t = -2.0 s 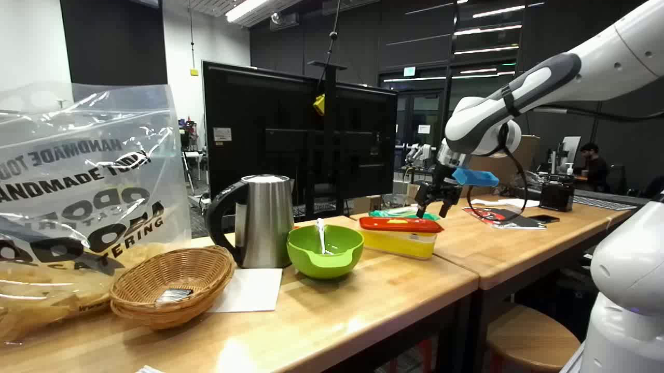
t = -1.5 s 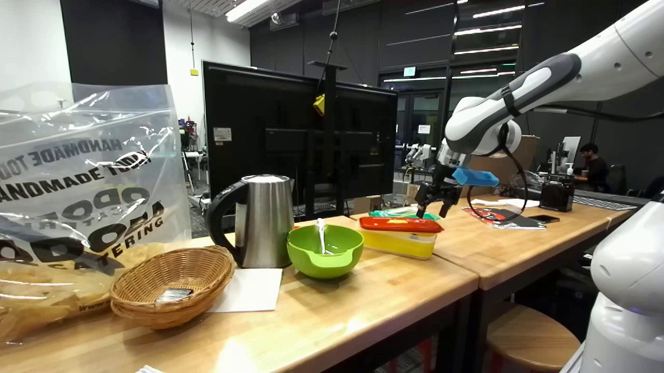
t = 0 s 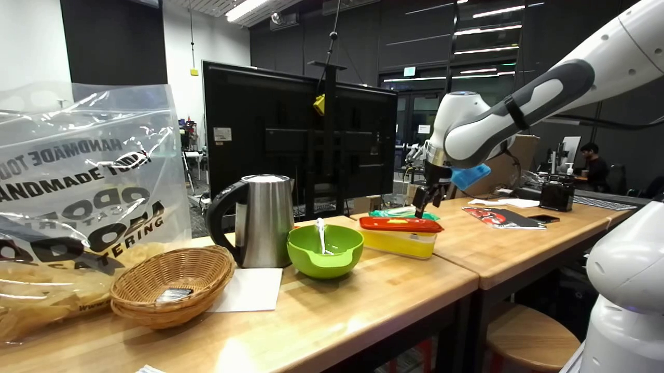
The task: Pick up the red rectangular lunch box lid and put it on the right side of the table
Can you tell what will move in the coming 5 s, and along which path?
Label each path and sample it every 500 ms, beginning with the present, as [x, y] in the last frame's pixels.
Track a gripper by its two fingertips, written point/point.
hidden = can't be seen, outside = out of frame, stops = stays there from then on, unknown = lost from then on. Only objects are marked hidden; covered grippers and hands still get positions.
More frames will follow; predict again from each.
gripper: [435, 206]/[419, 216] [430, 201]/[414, 213] [437, 211]/[424, 225] [452, 205]/[444, 222] [456, 199]/[451, 216] [442, 197]/[437, 213] [434, 208]/[429, 224] [432, 216]/[429, 233] [432, 217]/[429, 234] [436, 217]/[432, 233] [442, 217]/[437, 233]

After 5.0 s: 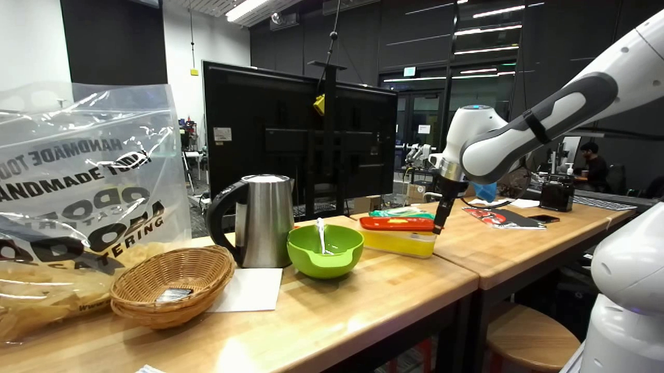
red rectangular lunch box lid: [400, 224] [400, 224] [400, 224] [400, 224] [400, 224] [401, 221] [402, 220] [402, 222] [416, 216] [440, 213] [444, 218]
gripper: [442, 217]/[437, 233] [442, 216]/[436, 232] [437, 216]/[432, 232] [430, 219]/[426, 236] [428, 219]/[425, 237] [425, 223]/[424, 231] [424, 222]/[423, 225] [425, 220]/[425, 222] [439, 213]/[438, 216] [460, 209]/[459, 211] [481, 210]/[479, 211]

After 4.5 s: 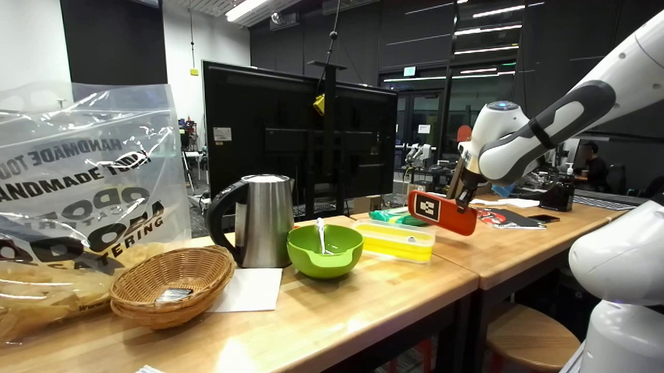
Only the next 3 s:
red rectangular lunch box lid: [442, 212] [444, 219] [446, 225] [448, 231] stops
gripper: [462, 209]/[460, 211] [481, 210]/[479, 211] [473, 211]/[471, 212] [462, 218]/[457, 224] [464, 216]/[453, 228] [470, 206]/[458, 220] [467, 185]/[455, 199]

